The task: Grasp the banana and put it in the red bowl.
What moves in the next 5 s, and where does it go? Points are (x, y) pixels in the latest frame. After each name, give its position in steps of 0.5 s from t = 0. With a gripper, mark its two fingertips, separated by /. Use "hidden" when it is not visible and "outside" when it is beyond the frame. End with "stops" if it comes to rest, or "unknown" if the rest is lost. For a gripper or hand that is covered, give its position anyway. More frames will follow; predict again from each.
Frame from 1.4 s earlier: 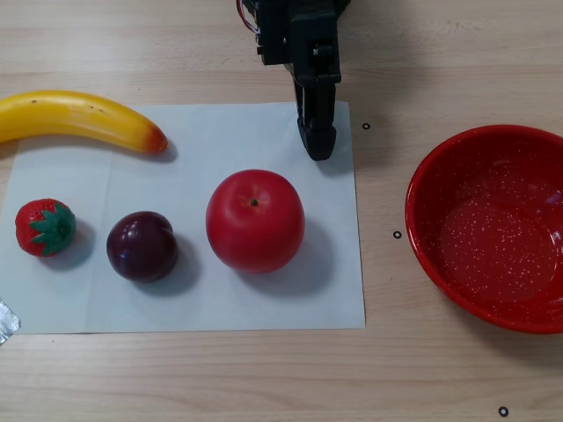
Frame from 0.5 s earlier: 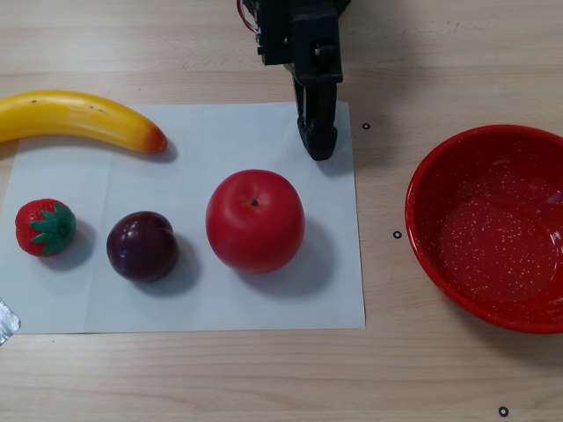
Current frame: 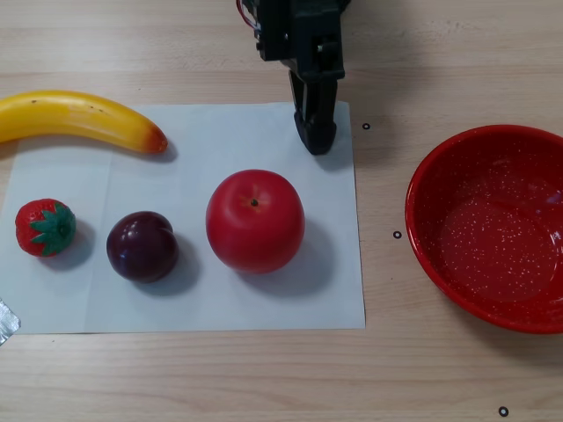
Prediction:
yellow banana: (60, 119) (60, 119) (60, 119) (60, 119) (60, 119) (60, 119) (60, 119) (60, 119) (60, 119) (57, 117) (41, 108)
black robot gripper: (318, 153)/(315, 149) (271, 117)/(270, 113) (224, 81)/(225, 76) (161, 52)/(164, 46) (74, 45)/(81, 33) (33, 72)/(51, 35) (42, 106)/(69, 43) (51, 133)/(79, 58) (60, 147)/(84, 75) (64, 147)/(81, 87) (49, 136)/(64, 85)

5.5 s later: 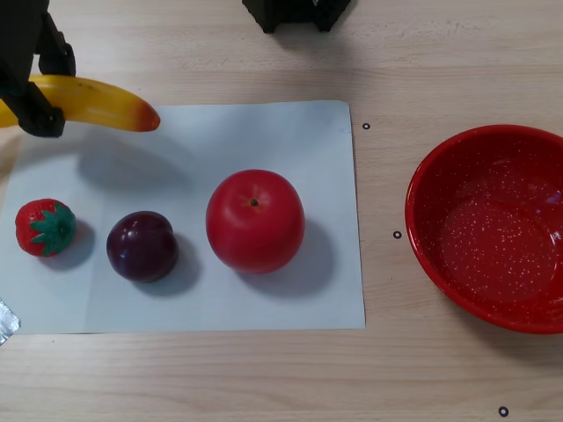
yellow banana: (39, 103) (32, 91) (169, 131) (329, 144) (454, 131) (472, 136) (490, 142) (503, 160) (514, 186) (518, 201) (520, 201)
black robot gripper: (49, 133)/(62, 80) (31, 127)/(48, 69) (187, 160)/(173, 102) (359, 170)/(315, 116) (482, 155)/(421, 109) (501, 158)/(441, 114) (519, 161)/(461, 119) (528, 166)/(472, 125) (531, 172)/(476, 134) (525, 169)/(482, 141) (508, 149)/(486, 137)

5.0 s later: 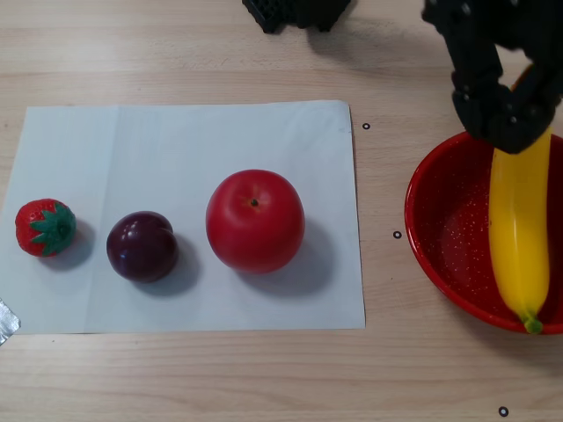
black robot gripper: (508, 149)/(486, 137) (417, 118)/(403, 109) (350, 103)/(344, 96) (329, 115)/(324, 110) (331, 147)/(326, 142) (332, 169)/(326, 165) (328, 158)/(322, 154) (325, 156)/(321, 151) stops

